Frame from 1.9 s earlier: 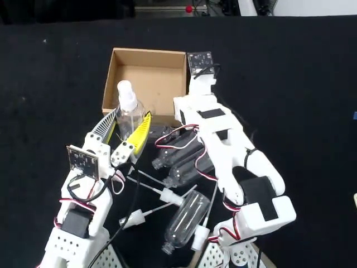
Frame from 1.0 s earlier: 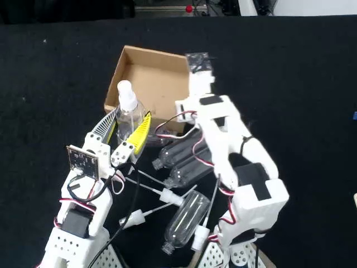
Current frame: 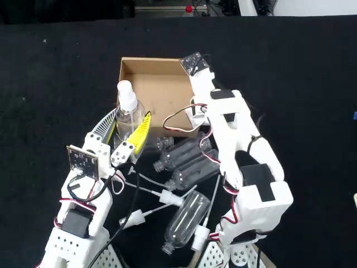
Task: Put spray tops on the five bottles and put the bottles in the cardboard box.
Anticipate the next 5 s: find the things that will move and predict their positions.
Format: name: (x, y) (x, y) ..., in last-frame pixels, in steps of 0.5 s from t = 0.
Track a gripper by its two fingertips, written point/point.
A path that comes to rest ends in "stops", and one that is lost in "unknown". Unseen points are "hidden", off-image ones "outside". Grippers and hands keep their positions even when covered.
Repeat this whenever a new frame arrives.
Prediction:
cardboard box: (158, 98) (157, 99) (156, 101) (154, 106) (153, 109) stops
clear bottle with spray top: (131, 114) (131, 114) (131, 114) (119, 110) (111, 106) (106, 102) (102, 95) (110, 88) (118, 81) (126, 74) (124, 72)
clear plastic bottle: (144, 145) (143, 147) (143, 150) (141, 156) (140, 160) stops
clear plastic bottle: (182, 152) (183, 154) (183, 155) (185, 158) stops
clear plastic bottle: (194, 171) (195, 172) (196, 173) (199, 175) stops
white spray top: (133, 172) (132, 175) (130, 178) (127, 183) (126, 186) stops
left gripper: (118, 107)/(150, 112) (118, 107)/(150, 112) (118, 107)/(150, 112) (108, 105)/(139, 108) (99, 103)/(131, 104) (93, 97)/(128, 96) (87, 91)/(122, 89) (96, 84)/(128, 82) (105, 77)/(134, 76) (114, 70)/(141, 70) (113, 70)/(139, 70)
right gripper: (195, 109)/(201, 108) (194, 111)/(200, 109) (193, 112)/(200, 110) (191, 116)/(198, 114) (190, 116)/(201, 113) (200, 109)/(216, 105) (203, 121)/(219, 117) stops

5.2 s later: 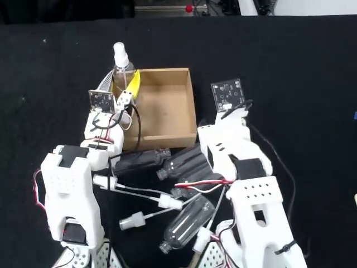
left gripper: (113, 70)/(138, 70) (113, 69)/(138, 69) (114, 69)/(141, 69) (116, 66)/(146, 68) (113, 61)/(145, 63) (101, 60)/(135, 60) (92, 85)/(130, 87) (107, 142)/(126, 159) (111, 152)/(126, 177) (117, 153)/(130, 177) (121, 153)/(133, 179)

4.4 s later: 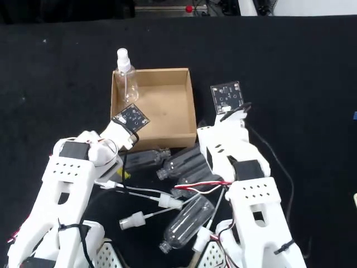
clear plastic bottle: (140, 160) (141, 161) (143, 161) (143, 162) (144, 162) (144, 162) (143, 163) (126, 163) (89, 162) (44, 180) (6, 198)
left gripper: (116, 152)/(130, 176) (120, 153)/(133, 179) (125, 153)/(135, 182) (127, 154)/(138, 182) (128, 155)/(141, 182) (129, 156)/(142, 182) (128, 158)/(138, 180) (110, 157)/(119, 181) (68, 154)/(78, 184) (30, 174)/(41, 200) (0, 193)/(12, 214)

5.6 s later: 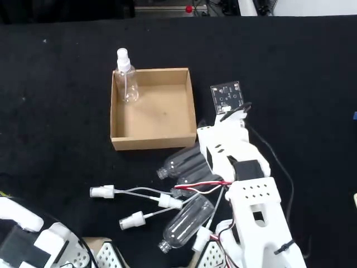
clear plastic bottle: hidden hidden hidden (3, 186) (14, 184) (19, 184) (13, 181) hidden hidden hidden hidden
left gripper: (0, 176)/(10, 197) outside outside outside (9, 171)/(30, 195) (13, 172)/(32, 197) (8, 169)/(30, 193) outside outside outside outside
right gripper: (202, 122)/(216, 119) (202, 122)/(216, 119) (202, 122)/(216, 119) (202, 122)/(216, 119) (202, 122)/(216, 119) (202, 122)/(216, 119) (202, 127)/(216, 123) (167, 169)/(177, 159) (124, 195)/(130, 181) (107, 203)/(112, 185) (104, 196)/(112, 178)

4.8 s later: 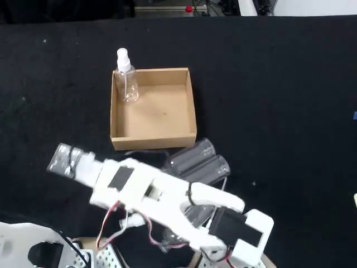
clear plastic bottle: hidden hidden hidden hidden hidden hidden hidden hidden (13, 178) (61, 153) (109, 128)
white spray top: hidden hidden hidden hidden hidden hidden hidden hidden (163, 103) (184, 86) (204, 68)
left gripper: outside outside outside outside outside outside outside outside (2, 156)/(25, 171) (51, 136)/(78, 147) (101, 116)/(131, 124)
right gripper: (105, 197)/(112, 179) (104, 196)/(112, 178) (104, 197)/(112, 179) (105, 198)/(111, 182) (104, 195)/(109, 180) (102, 191)/(107, 179) (113, 168)/(121, 157) (131, 131)/(147, 120) (150, 94)/(172, 84) (171, 70)/(197, 66) (193, 47)/(222, 48)

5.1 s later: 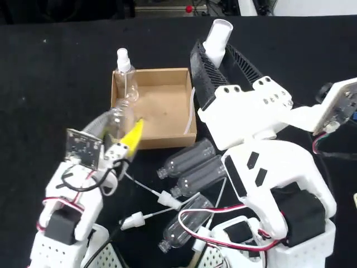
clear plastic bottle: (119, 123) (131, 120) (135, 119) (140, 121) (142, 123) (138, 120) (131, 117) (124, 113) (122, 108) (123, 103) (125, 98)
white spray top: (209, 64) (174, 56) (168, 51) (162, 52) (148, 58) (137, 68) (129, 80) (121, 92) (119, 93) (121, 86) (123, 80)
left gripper: (110, 112)/(142, 119) (121, 107)/(152, 111) (124, 106)/(156, 110) (130, 107)/(161, 114) (134, 107)/(163, 117) (129, 106)/(158, 114) (120, 103)/(151, 108) (112, 100)/(144, 103) (110, 96)/(141, 97) (112, 90)/(141, 91) (114, 84)/(141, 84)
right gripper: (197, 42)/(226, 45) (163, 37)/(191, 38) (157, 31)/(186, 32) (150, 33)/(180, 33) (134, 42)/(162, 38) (143, 56)/(165, 51) (169, 75)/(187, 72) (196, 94)/(208, 93) (207, 102)/(217, 101) stops

